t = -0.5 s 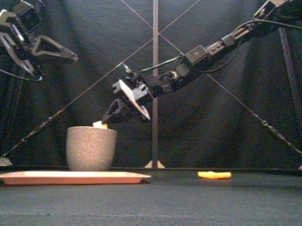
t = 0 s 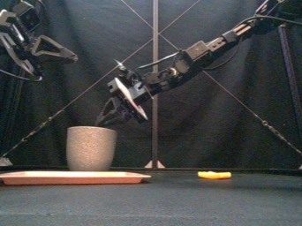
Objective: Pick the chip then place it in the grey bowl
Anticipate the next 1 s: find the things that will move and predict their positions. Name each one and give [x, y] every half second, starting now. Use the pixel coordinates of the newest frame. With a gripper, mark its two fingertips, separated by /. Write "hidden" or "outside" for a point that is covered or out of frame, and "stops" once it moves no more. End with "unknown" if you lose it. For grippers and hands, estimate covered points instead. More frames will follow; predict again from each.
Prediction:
right gripper: [96, 124]/[102, 126] [123, 96]/[127, 98] [164, 71]/[166, 74]

